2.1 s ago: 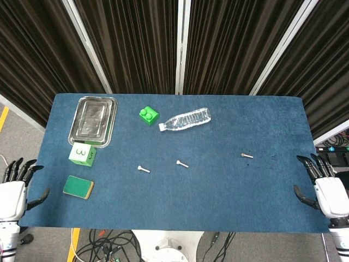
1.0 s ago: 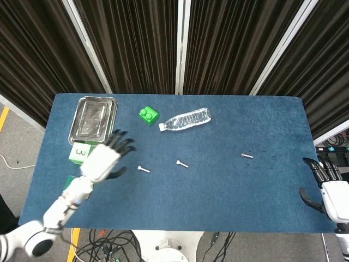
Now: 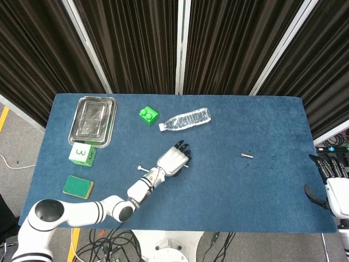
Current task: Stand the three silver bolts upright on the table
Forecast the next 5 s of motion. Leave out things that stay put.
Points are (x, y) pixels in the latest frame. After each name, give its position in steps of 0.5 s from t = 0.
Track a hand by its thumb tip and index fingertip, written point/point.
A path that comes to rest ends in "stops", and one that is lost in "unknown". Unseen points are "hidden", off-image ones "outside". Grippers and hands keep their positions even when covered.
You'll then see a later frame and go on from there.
left robot hand: (181, 169)/(190, 158) (185, 166)/(194, 157) (186, 166)/(193, 158) (185, 166)/(192, 159) (183, 165)/(186, 160) (181, 164)/(183, 159) (180, 163)/(184, 157) (162, 164)/(167, 154) (142, 168)/(149, 158) (147, 171)/(153, 162) (148, 171)/(153, 163)
right robot hand: (306, 185)/(309, 156) (309, 186)/(313, 156) (311, 186)/(316, 157) (312, 187)/(317, 157) (311, 187)/(316, 157) (310, 188)/(315, 158) (311, 187)/(316, 158) (308, 187)/(312, 157) stops

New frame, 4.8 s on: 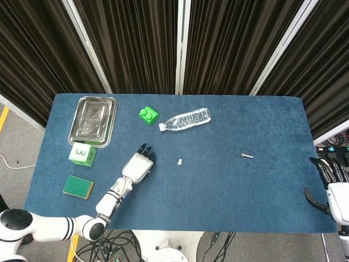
left robot hand: (148, 171)/(153, 163) (148, 172)/(153, 164) (150, 174)/(153, 167) (151, 172)/(153, 166) (148, 170)/(150, 165) (143, 168)/(149, 154) (96, 158)/(98, 140) (77, 171)/(78, 152) (76, 176)/(78, 158) (78, 178)/(80, 159) (78, 178)/(80, 160)
right robot hand: (306, 188)/(310, 158) (307, 188)/(311, 158) (308, 189)/(312, 158) (307, 189)/(312, 158) (307, 189)/(312, 158) (303, 187)/(305, 157) (281, 176)/(278, 154) (264, 165)/(261, 152) (255, 161)/(254, 153) (251, 159)/(250, 154) (252, 159)/(251, 154)

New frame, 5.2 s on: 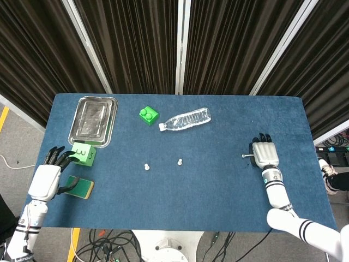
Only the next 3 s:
left robot hand: (78, 179)/(80, 160) (78, 179)/(79, 160) (78, 179)/(80, 161) (78, 180)/(79, 162) (75, 178)/(75, 160) (62, 179)/(60, 161) (51, 182)/(49, 163)
right robot hand: (252, 158)/(251, 153) (254, 153)/(249, 143) (253, 154)/(247, 143) (253, 154)/(247, 143) (254, 155)/(249, 141) (263, 163)/(261, 141) (273, 171)/(273, 144)

